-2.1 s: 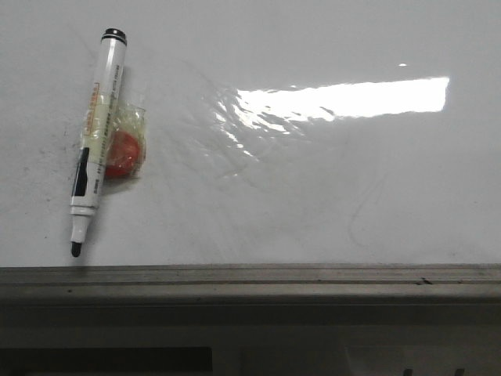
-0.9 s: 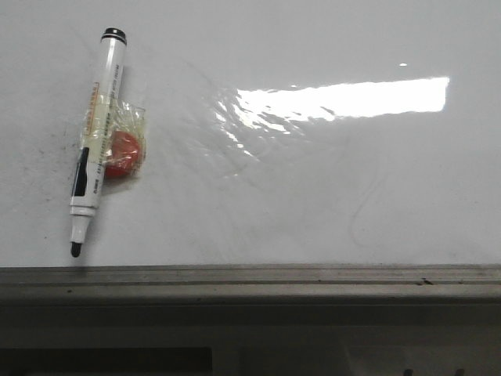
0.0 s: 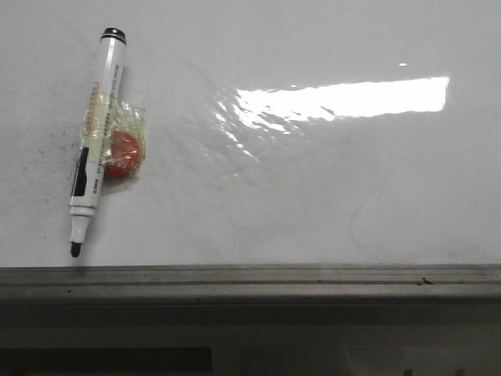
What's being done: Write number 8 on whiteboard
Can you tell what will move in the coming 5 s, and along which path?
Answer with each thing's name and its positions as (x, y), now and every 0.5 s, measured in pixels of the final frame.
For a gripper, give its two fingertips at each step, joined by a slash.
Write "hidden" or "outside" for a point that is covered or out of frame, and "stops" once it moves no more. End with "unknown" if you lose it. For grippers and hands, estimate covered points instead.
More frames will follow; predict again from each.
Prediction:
white marker with taped red magnet: (106, 139) (106, 139) (106, 139) (106, 139) (106, 139) (106, 139) (119, 140) (147, 127) (196, 79) (243, 52) (264, 50)
left black gripper: outside outside outside outside (2, 108)/(0, 117) (76, 147)/(49, 139) (128, 176)/(94, 157) (141, 167)/(119, 148) (189, 123)/(165, 95) (232, 98)/(208, 60) (245, 98)/(222, 55)

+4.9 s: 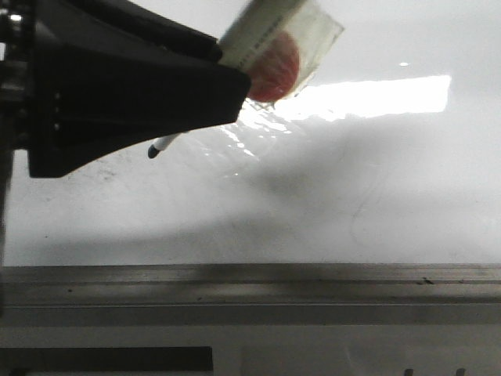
white marker with taped red magnet: (262, 49) (272, 55) (266, 61) (286, 0) (326, 16) (293, 9) (260, 3) (240, 5) (234, 18) (201, 49) (144, 87)
left black gripper: (244, 99)/(220, 55) (247, 96)/(231, 56) (30, 0)/(16, 0) outside outside outside outside outside (215, 91)/(182, 58) (196, 116)/(164, 84) (149, 144)/(117, 118)
right black gripper: outside (227, 11)/(309, 0) (227, 11)/(315, 0) outside outside outside outside outside outside outside (193, 19)/(276, 37)

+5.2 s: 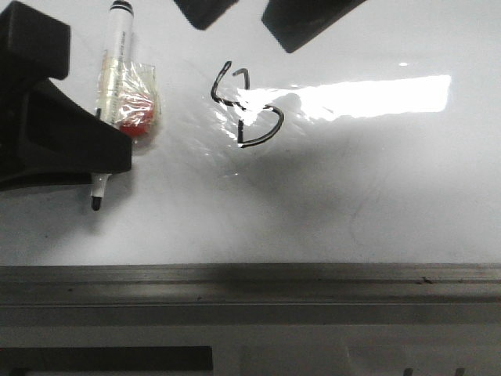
left black gripper: (131, 154)/(99, 132) (128, 139)/(87, 138) (124, 114)/(69, 150) outside outside outside outside outside outside outside outside
right black gripper: (193, 19)/(276, 37) (246, 65)/(315, 72) (323, 125)/(368, 117) outside outside outside outside outside outside outside outside

